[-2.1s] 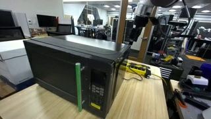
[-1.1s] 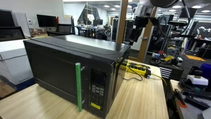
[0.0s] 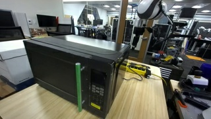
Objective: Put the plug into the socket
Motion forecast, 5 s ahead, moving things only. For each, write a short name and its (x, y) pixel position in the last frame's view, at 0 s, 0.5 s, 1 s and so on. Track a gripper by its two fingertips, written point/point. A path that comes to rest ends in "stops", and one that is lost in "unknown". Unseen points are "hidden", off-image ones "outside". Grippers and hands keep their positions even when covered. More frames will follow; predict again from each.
gripper: (135, 47)/(133, 50) (134, 51)/(133, 54) (133, 53)/(132, 56) (135, 58)/(134, 62) (132, 59)/(132, 63) (133, 60)/(132, 64) (133, 59)/(132, 63) (134, 61)/(134, 65) (132, 61)/(132, 66) (133, 60)/(131, 65) (135, 61)/(132, 66)

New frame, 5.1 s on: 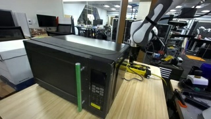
black plug with cord: (133, 64) (133, 64) (133, 62) (134, 59) (136, 52) (140, 51) (144, 52) (148, 55) (148, 58) (148, 61) (147, 62)
gripper: (135, 61)/(132, 65) (134, 62)/(131, 65) (134, 63)/(132, 64) (135, 59)/(133, 60) (137, 53)/(137, 54) (142, 50)/(142, 52) (145, 52)/(146, 53) (150, 55)/(150, 56) (151, 59)/(151, 60) (151, 61)/(151, 62) (149, 61)/(149, 62)

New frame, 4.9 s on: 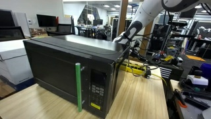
black plug with cord: (147, 62) (146, 62) (145, 62) (144, 62) (143, 62) stops
gripper: (150, 61)/(150, 62) (148, 62)/(149, 63) (148, 61)/(148, 62) (149, 62)/(149, 63) (147, 62)/(147, 63) stops

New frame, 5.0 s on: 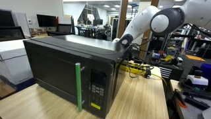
black plug with cord: (143, 63) (143, 63) (144, 64) (144, 64) (144, 64) (144, 64) (144, 65) (144, 65) (142, 67) stops
gripper: (146, 62)/(146, 63) (147, 62)/(147, 63) (147, 62)/(147, 63) (147, 63)/(146, 64) (146, 64)/(146, 65) (146, 64)/(146, 65) (146, 64)/(146, 65) (146, 64)/(146, 65) (142, 63)/(142, 65) (140, 61)/(139, 64) (129, 57)/(127, 61)

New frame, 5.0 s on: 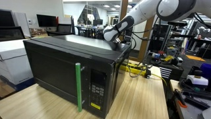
gripper: (129, 57)/(127, 61) (127, 52)/(124, 56) (136, 47)/(133, 50) (144, 45)/(142, 49) (148, 47)/(148, 52) (151, 48)/(150, 52) (151, 48)/(150, 53) (151, 49)/(151, 53) (152, 51)/(151, 53) (151, 53)/(150, 54) (151, 53)/(151, 54)

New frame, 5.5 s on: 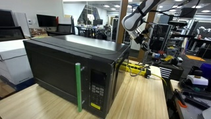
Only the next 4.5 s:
black plug with cord: (140, 64) (140, 68) stops
gripper: (151, 53)/(150, 54) (150, 55)/(149, 57) (149, 57)/(148, 61) (149, 58)/(148, 60) (148, 59)/(148, 59) (148, 58)/(148, 59) (148, 59)/(148, 59) stops

